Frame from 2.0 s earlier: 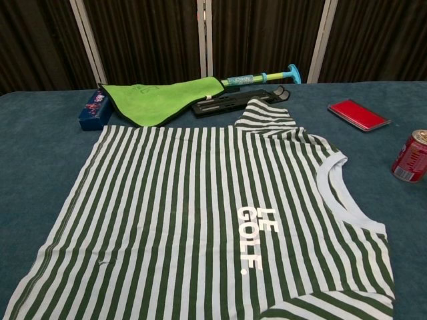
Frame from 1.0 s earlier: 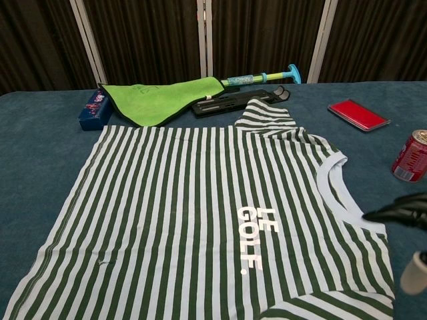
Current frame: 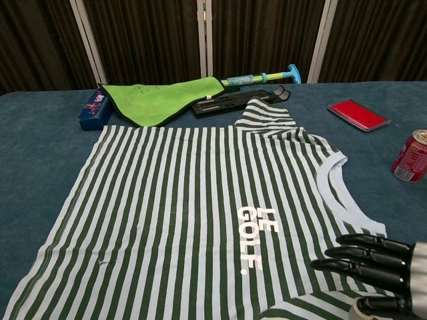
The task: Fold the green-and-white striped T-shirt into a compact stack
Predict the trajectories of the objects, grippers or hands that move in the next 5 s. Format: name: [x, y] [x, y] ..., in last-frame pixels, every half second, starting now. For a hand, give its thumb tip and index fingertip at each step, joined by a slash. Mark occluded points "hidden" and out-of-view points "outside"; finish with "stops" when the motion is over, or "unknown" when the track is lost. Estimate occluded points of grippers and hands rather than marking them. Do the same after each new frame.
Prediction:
left robot hand: outside outside outside outside outside outside [0, 269]/[1, 246] [0, 319]/[7, 305] [0, 319]/[17, 319] [0, 319]/[27, 318] [0, 319]/[29, 315]
right robot hand: [394, 319]/[354, 319] [377, 319]/[336, 319] [364, 319]/[324, 312] [360, 319]/[322, 311] [363, 319]/[348, 319] [363, 319]/[354, 318] [365, 317]/[356, 312] [366, 311]/[357, 307] [367, 309]/[359, 304] [368, 307]/[359, 302] [368, 303]/[359, 298]

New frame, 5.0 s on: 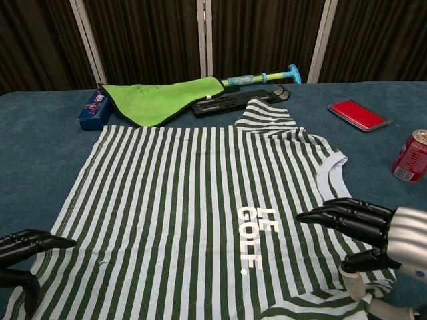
green-and-white striped T-shirt: [208, 223] [208, 223] [208, 223] [208, 223] [207, 223] [202, 231] [199, 243] [199, 251] [199, 256] [199, 261] [198, 262]
left robot hand: [0, 319]/[29, 315] [3, 319]/[31, 319] [10, 319]/[28, 319] [10, 319]/[23, 319] [0, 319]/[12, 317] [0, 319]/[0, 319] [0, 319]/[0, 319] [0, 319]/[0, 319] outside outside outside
right robot hand: [368, 303]/[359, 298] [368, 302]/[360, 297] [368, 302]/[360, 297] [366, 302]/[358, 297] [362, 294]/[354, 289] [381, 319]/[372, 319] [390, 319]/[380, 319] [396, 319]/[386, 319] [402, 319]/[392, 319] stops

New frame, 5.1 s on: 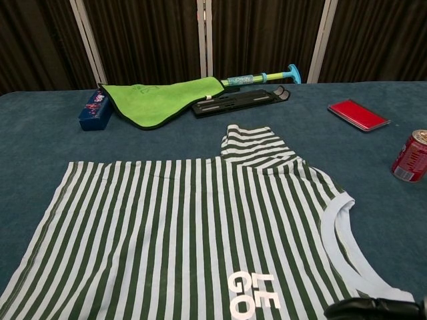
green-and-white striped T-shirt: [198, 262] [198, 260] [198, 252] [200, 240] [196, 224] [192, 211] [192, 206] [192, 204] [192, 201] stops
left robot hand: outside [0, 319]/[0, 319] [0, 290]/[0, 280] [2, 217]/[11, 209] [26, 181]/[32, 176] [41, 166]/[47, 161] [57, 157]/[62, 152] [64, 158]/[69, 154] [67, 159]/[72, 155] [68, 161]/[73, 150] [60, 162]/[71, 110]
right robot hand: [404, 319]/[394, 319] [384, 319]/[374, 319] [367, 285]/[358, 279] [331, 211]/[324, 207] [310, 178]/[304, 175] [294, 161]/[288, 157] [286, 147]/[280, 143] [282, 142]/[277, 138] [280, 136]/[275, 132] [282, 131]/[277, 127] [282, 135]/[278, 132]

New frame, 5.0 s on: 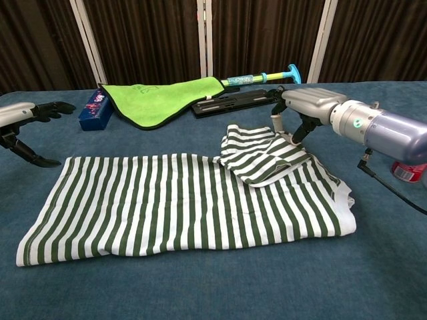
left robot hand: [61, 163]/[72, 111] [48, 143]/[58, 88] [35, 140]/[48, 81] outside outside outside outside outside outside outside outside
right robot hand: [282, 135]/[278, 131] [287, 140]/[276, 134] [295, 148]/[261, 105] [304, 142]/[265, 90] [290, 129]/[253, 84] [255, 130]/[235, 105] [247, 135]/[235, 121] [248, 139]/[242, 132] [247, 137]/[244, 133] [245, 133]/[243, 129] [248, 136]/[245, 132]

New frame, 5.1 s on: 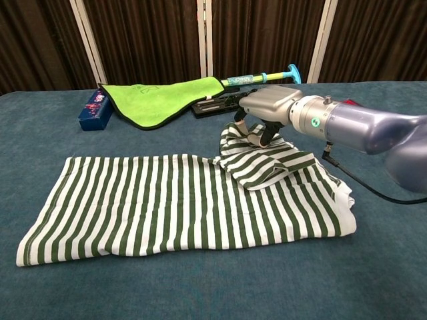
right robot hand: [249, 137]/[246, 133] [263, 144]/[260, 140] [280, 157]/[276, 153] [287, 172]/[266, 153] [281, 147]/[237, 118] [246, 117]/[211, 119] [224, 115]/[209, 135] [237, 112]/[234, 137] [262, 107]/[262, 133] [292, 124]/[291, 153] [298, 134]/[294, 163]

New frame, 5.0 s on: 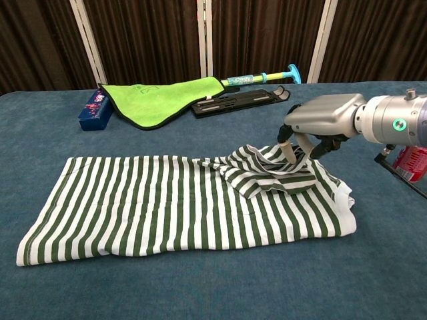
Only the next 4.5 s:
left robot hand: outside outside outside outside [5, 188]/[44, 130] [28, 200]/[62, 170] [35, 209]/[65, 188] [40, 215]/[70, 198] [47, 215]/[76, 202] [54, 210]/[75, 203]
right robot hand: [298, 134]/[294, 163] [298, 153]/[293, 178] [303, 120]/[280, 137] [394, 117]/[346, 41] outside outside outside outside outside outside

